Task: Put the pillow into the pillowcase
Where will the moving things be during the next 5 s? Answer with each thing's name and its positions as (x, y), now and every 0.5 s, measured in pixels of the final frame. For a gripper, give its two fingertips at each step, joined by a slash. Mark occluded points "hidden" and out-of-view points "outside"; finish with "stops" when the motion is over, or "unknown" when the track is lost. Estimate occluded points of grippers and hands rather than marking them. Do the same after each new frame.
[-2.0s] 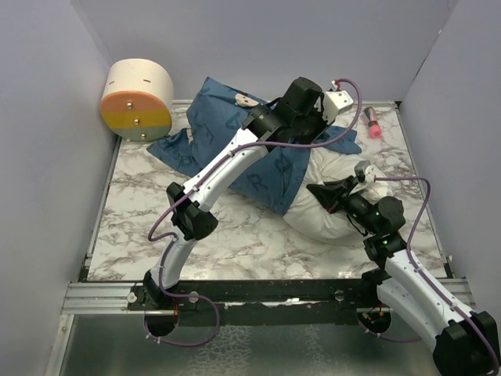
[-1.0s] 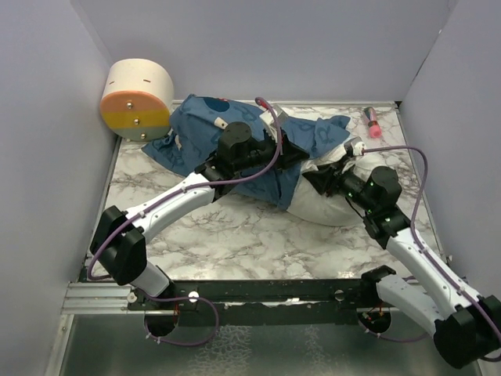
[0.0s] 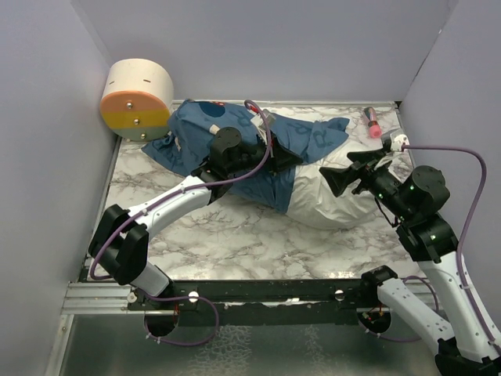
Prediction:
white pillow: (282, 166) (282, 166) (282, 164) (278, 155) (269, 169) (265, 178) stops
blue printed pillowcase: (241, 150) (241, 150) (240, 147) (246, 138) (250, 157) (246, 171) stops
robot's left gripper: (301, 158)/(301, 158) (300, 155)/(300, 155) (315, 122)/(315, 122) (327, 91)/(328, 91) (288, 209)/(288, 209) (263, 208)/(273, 215) (274, 141)/(295, 152) (313, 135)/(335, 152) (308, 137)/(321, 149) (307, 138)/(310, 141) (321, 137)/(321, 137)
robot's right gripper: (323, 166)/(348, 153) (329, 161)/(356, 154) (319, 164)/(321, 163) (322, 117)/(323, 117) (296, 205)/(300, 199) (321, 177)/(339, 166) (353, 148)/(370, 155) (352, 160)/(363, 171) (351, 162)/(361, 172) (349, 165)/(360, 175) (342, 169)/(350, 177)

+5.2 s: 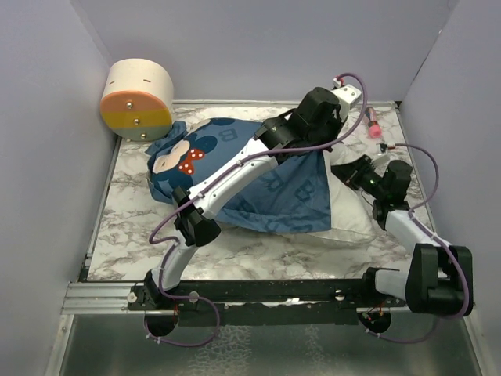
white pillow: (266, 178) (265, 178) (262, 168) (284, 157) (276, 153) (269, 152) stops
blue printed pillowcase: (244, 174) (250, 180) (247, 158) (285, 120) (277, 120) (270, 124) (270, 125) (269, 125) (269, 124) (270, 126) (271, 129)
robot's left gripper: (337, 136)/(337, 136) (358, 142)/(358, 142) (365, 116)/(365, 116) (378, 161)/(378, 161) (314, 172)/(315, 172) (250, 154)/(273, 165) (267, 214)/(281, 225) (284, 213)/(301, 224) (284, 198)/(289, 199) (289, 183)/(290, 184) (289, 187)/(296, 194)
robot's right gripper: (327, 167)/(328, 168) (320, 149)/(320, 150) (300, 169)/(300, 169) (301, 183)/(303, 184) (300, 198)/(311, 192) (305, 197)/(321, 184) (306, 190)/(326, 185) (307, 195)/(321, 193) (315, 192)/(316, 192) (307, 200)/(308, 200) (304, 208)/(304, 208)

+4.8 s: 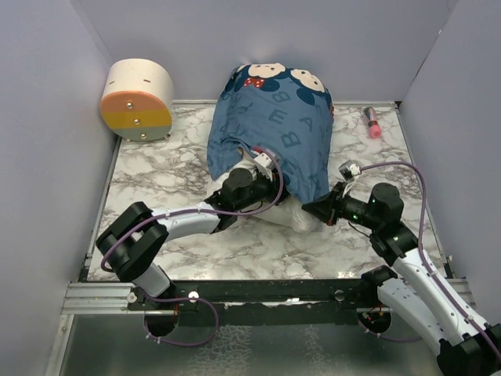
white pillow: (270, 147) (270, 151) (269, 155) (268, 157) (267, 158) (260, 163) (234, 171) (252, 163) (282, 152) (293, 154) (303, 155)
blue printed pillowcase: (271, 128) (272, 131) (274, 133) (274, 133) (273, 135) (268, 143) (251, 154) (268, 157) (294, 157) (295, 138) (296, 122)
robot's left gripper: (293, 182)/(296, 184) (261, 203)/(273, 214) (235, 197)/(255, 206) (194, 192)/(213, 191) (214, 208)/(221, 206) (219, 161)/(219, 161) (212, 148)/(212, 148) (170, 62)/(170, 62) (345, 114)/(346, 114) (363, 166)/(371, 174) (344, 157)/(352, 174)
robot's right gripper: (302, 206)/(302, 206) (301, 217)/(309, 211) (280, 175)/(294, 150) (226, 160)/(245, 136) (237, 157)/(240, 153) (203, 154)/(204, 153) (194, 156)/(195, 156) (225, 117)/(225, 116) (325, 132)/(325, 132) (371, 160)/(396, 167) (361, 163)/(387, 165)

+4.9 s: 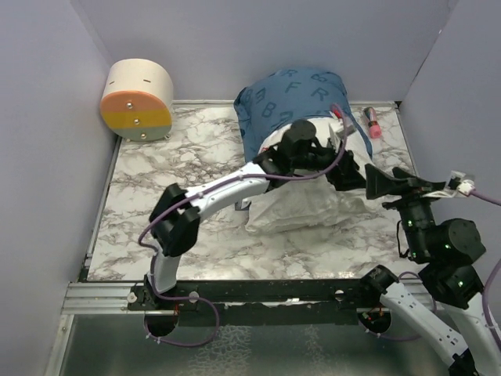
white pillow: (302, 155) (307, 154) (310, 157) (313, 155) (314, 158) (311, 160) (289, 168) (281, 173) stops
blue printed pillowcase: (296, 122) (296, 119) (297, 119) (303, 116) (301, 117) (290, 123) (259, 145) (255, 147) (251, 149) (247, 149) (243, 149)
robot's left gripper: (361, 170)/(369, 185) (262, 140)/(278, 151) (252, 172)/(268, 179) (250, 174)/(266, 180) (270, 181)/(270, 181) (274, 203)/(274, 203) (263, 236)/(263, 236) (254, 233)/(263, 241) (278, 173)/(293, 184) (311, 126)/(325, 144) (301, 131)/(311, 148)
robot's right gripper: (368, 162)/(394, 165) (310, 159)/(331, 154) (311, 171)/(314, 171) (321, 168)/(325, 169) (304, 162)/(318, 155) (301, 167)/(302, 167) (287, 165)/(288, 165) (293, 179)/(303, 161) (318, 165)/(337, 163) (333, 162)/(345, 165) (326, 166)/(331, 166)

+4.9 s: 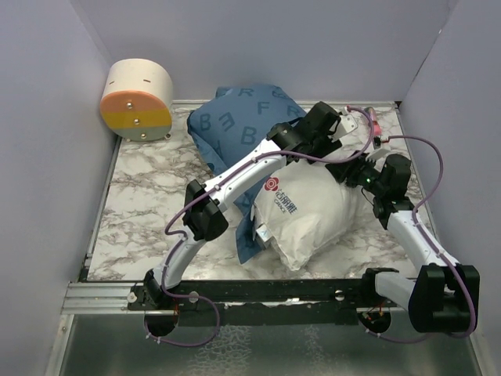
white pillow: (280, 174) (279, 173) (270, 172) (265, 177) (267, 189) (270, 200) (273, 201) (272, 202) (278, 196) (282, 189) (279, 186)
blue printed pillowcase: (243, 150) (242, 148) (238, 147) (238, 149) (240, 162) (240, 175) (240, 175) (237, 177) (240, 170) (243, 161) (240, 156)
robot's left gripper: (303, 133)/(313, 150) (299, 134)/(299, 134) (321, 156)/(322, 156) (323, 168)/(323, 169) (335, 166)/(335, 166) (309, 192)/(309, 192) (306, 194)/(306, 194) (304, 190)/(304, 191) (327, 163)/(327, 163) (326, 156)/(326, 156) (290, 209)/(293, 213)
robot's right gripper: (326, 166)/(332, 166) (324, 166)/(328, 167) (306, 164)/(307, 165) (298, 172)/(299, 173) (317, 156)/(319, 155) (308, 174)/(315, 174) (330, 152)/(348, 149) (329, 172)/(343, 176) (310, 178)/(311, 178) (335, 126)/(336, 126) (306, 187)/(307, 186)

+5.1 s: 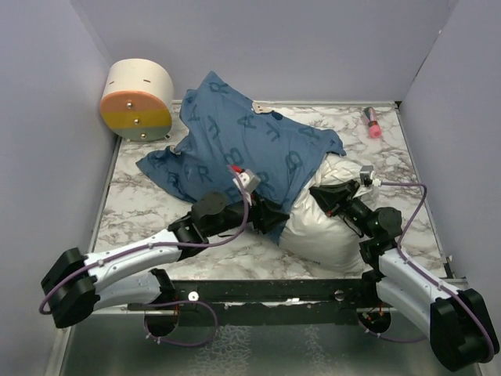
white pillow: (279, 185) (279, 185) (279, 185) (279, 185) (271, 181) (271, 183) (269, 183) (262, 180) (266, 161) (265, 169) (266, 171)
blue printed pillowcase: (240, 154) (240, 154) (239, 154) (238, 155) (226, 150) (221, 152) (220, 153) (219, 154) (218, 139) (256, 154) (255, 155)
robot's left gripper: (282, 206)/(289, 214) (280, 164)/(298, 174) (308, 145)/(325, 159) (316, 143)/(316, 143) (323, 155)/(323, 155) (293, 173)/(293, 173) (291, 172)/(291, 172) (302, 153)/(302, 153) (318, 131)/(318, 131) (301, 196)/(302, 196) (299, 197)/(299, 197)
robot's right gripper: (306, 188)/(306, 188) (303, 191)/(304, 190) (304, 192)/(304, 191) (304, 192)/(305, 192) (296, 169)/(296, 168) (309, 196)/(315, 187) (324, 165)/(348, 160) (304, 194)/(305, 194) (299, 136)/(300, 136) (295, 198)/(300, 195) (335, 185)/(353, 172)

